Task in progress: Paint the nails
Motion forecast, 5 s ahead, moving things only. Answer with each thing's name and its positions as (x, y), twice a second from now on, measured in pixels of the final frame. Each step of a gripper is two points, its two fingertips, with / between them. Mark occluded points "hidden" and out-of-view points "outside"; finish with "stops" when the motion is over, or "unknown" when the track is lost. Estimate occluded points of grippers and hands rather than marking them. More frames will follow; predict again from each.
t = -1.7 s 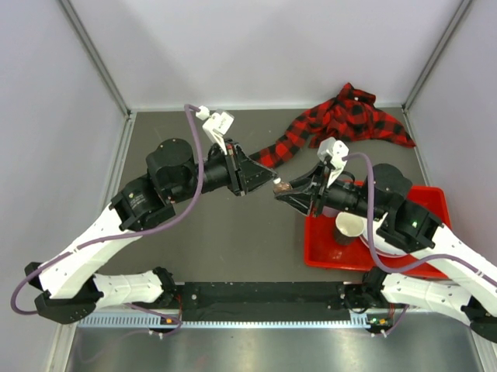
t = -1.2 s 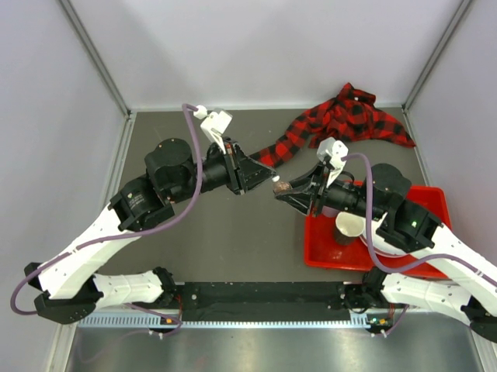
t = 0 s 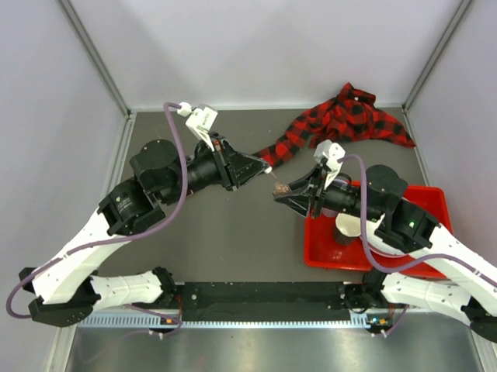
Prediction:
glitter nail polish bottle: (282, 188) (292, 191) (308, 190) (310, 195) (306, 195) (302, 195) (301, 195) stops
white nail polish brush cap: (268, 170) (245, 164) hidden hidden hidden hidden hidden hidden hidden hidden hidden
robot's left gripper: (265, 161)/(268, 163) (235, 155)/(239, 156) (199, 173)/(204, 172) (169, 193)/(173, 191) (158, 196)/(161, 193) (157, 200)/(160, 197) (160, 197)/(163, 195) stops
robot's right gripper: (276, 195)/(278, 190) (287, 195)/(289, 191) (299, 194)/(301, 189) (302, 198)/(304, 193) (299, 198)/(302, 193) (294, 198)/(297, 193) stops

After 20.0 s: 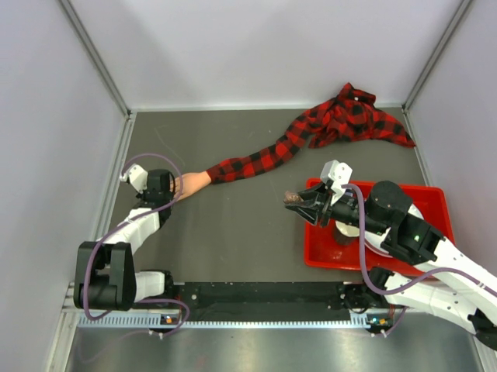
glitter nail polish bottle: (293, 198) (293, 198) (293, 198) (293, 198) (293, 197) (294, 198) (302, 203) (308, 207) (303, 211) stops
white nail polish brush cap: hidden hidden hidden hidden hidden hidden hidden (242, 167) (277, 186) (282, 190) (284, 193)
robot's left gripper: (159, 196)/(162, 193) (160, 196)/(163, 194) (160, 198)/(163, 195) (160, 199)/(163, 197) (163, 199)/(166, 197) (160, 197)/(163, 194) (169, 163)/(172, 161) (242, 161)/(245, 162) (276, 178)/(277, 180) (280, 181)/(282, 184) (283, 185)/(284, 187)
robot's right gripper: (287, 201)/(289, 196) (287, 201)/(289, 196) (287, 201)/(289, 197) (286, 202)/(289, 197) (286, 202)/(288, 197) (286, 201)/(288, 196) (286, 206)/(289, 202) (303, 212)/(305, 208) (295, 216)/(297, 212) stops

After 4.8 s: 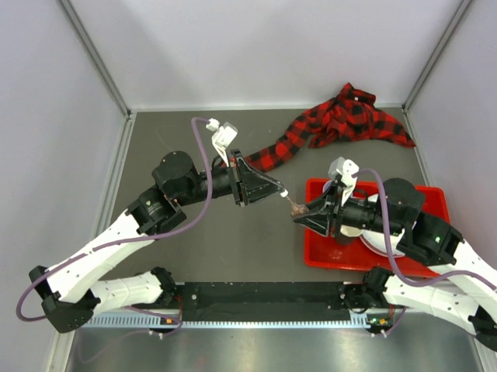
glitter nail polish bottle: (299, 210) (299, 210) (299, 209) (299, 209) (300, 208) (300, 210) (295, 233) (294, 214) (292, 192) (291, 171) (291, 171)
white nail polish brush cap: (283, 193) (284, 195) (287, 197) (289, 200) (293, 202) (296, 204) (290, 224) (289, 204) (288, 182) (287, 161) (287, 160)
robot's left gripper: (282, 185)/(284, 187) (283, 187)/(285, 189) (286, 189)/(288, 192) (289, 193)/(290, 195) (294, 196)/(296, 198) (298, 198)/(299, 202) (297, 224)/(295, 230) (273, 197)/(276, 226) (261, 170)/(274, 179) (272, 155)/(284, 159) (286, 158)/(291, 160)
robot's right gripper: (293, 215)/(295, 211) (293, 215)/(295, 210) (293, 215)/(295, 210) (293, 214)/(295, 209) (292, 213)/(294, 208) (292, 215)/(293, 210) (288, 240)/(286, 235) (283, 210)/(283, 204) (282, 180)/(284, 176) (285, 175)/(288, 171) (285, 175)/(288, 171)

